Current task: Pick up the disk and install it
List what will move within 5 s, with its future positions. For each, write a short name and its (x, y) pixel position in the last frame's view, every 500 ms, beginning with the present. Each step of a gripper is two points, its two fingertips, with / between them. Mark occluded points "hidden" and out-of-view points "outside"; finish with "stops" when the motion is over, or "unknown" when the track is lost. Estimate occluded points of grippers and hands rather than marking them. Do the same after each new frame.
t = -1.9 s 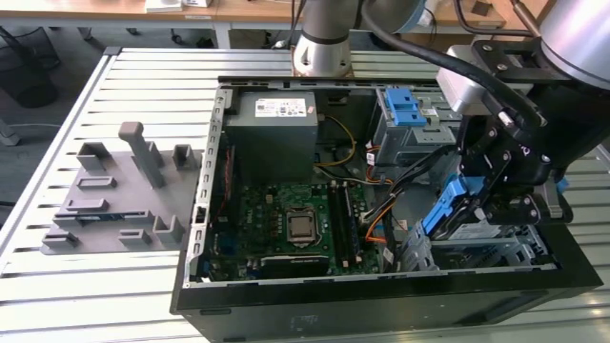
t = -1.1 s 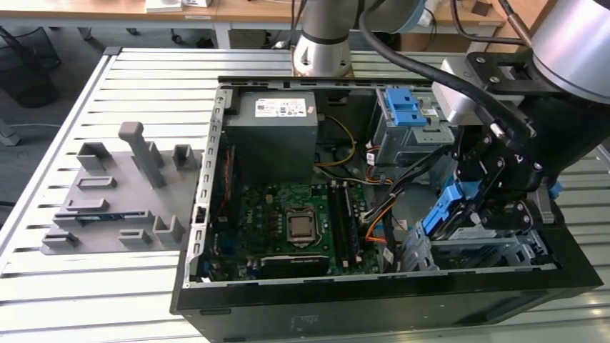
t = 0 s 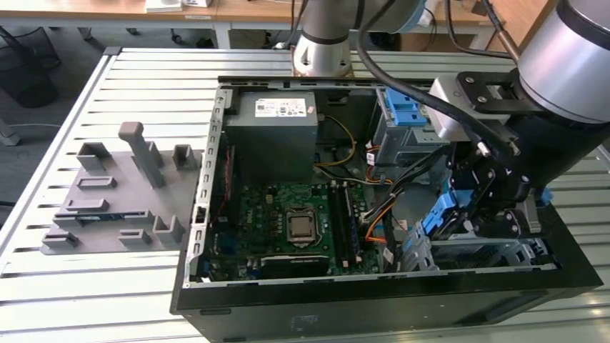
hard disk in blue caddy: (470, 226) (468, 228) (465, 232) (460, 239) (456, 245) stops
gripper: (449, 206)/(457, 228) (447, 209)/(455, 230) (447, 210)/(455, 231) (446, 209)/(455, 232) (446, 207)/(456, 234) (447, 212)/(453, 229) (450, 219)/(451, 222) (450, 220)/(450, 221) (450, 220)/(450, 221) (450, 220)/(450, 221) (456, 220)/(456, 220)

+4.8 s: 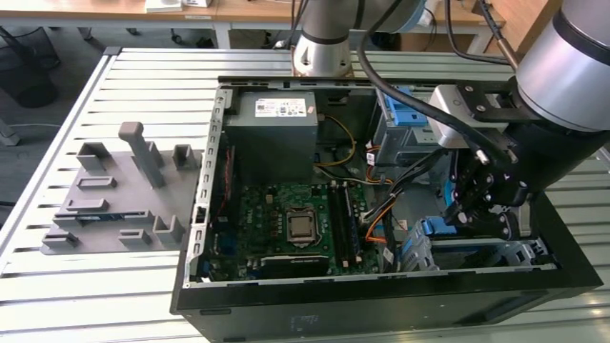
gripper: (452, 220)/(452, 221) (464, 219)/(464, 220) (486, 216)/(486, 216) (488, 208)/(488, 208) (492, 203)/(493, 204) (498, 199)/(498, 200) (498, 195)/(498, 195) (496, 187)/(496, 188) (495, 181)/(495, 181) (493, 174)/(493, 174) (492, 171)/(492, 171)

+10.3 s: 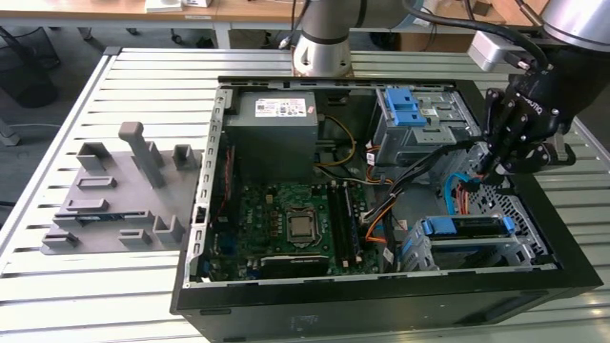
gripper: (486, 173)/(491, 182) (487, 176)/(489, 180) (487, 177)/(489, 181) (487, 180)/(489, 184) (489, 185)/(491, 189) (491, 191)/(493, 196) (492, 197)/(495, 201) (491, 198)/(494, 203) (493, 202)/(495, 206) stops

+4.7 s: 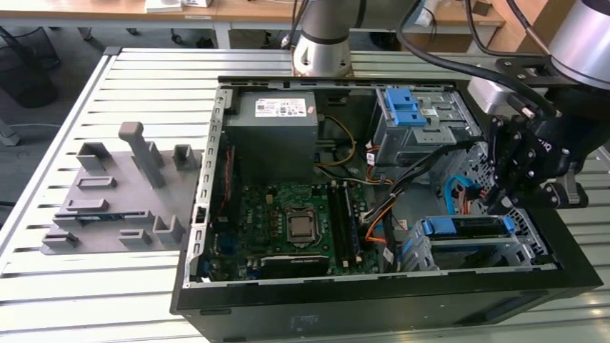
gripper: (494, 206)/(496, 210) (490, 207)/(493, 211) (487, 208)/(489, 212) (487, 208)/(489, 213) (486, 209)/(488, 214) (484, 210)/(486, 215) stops

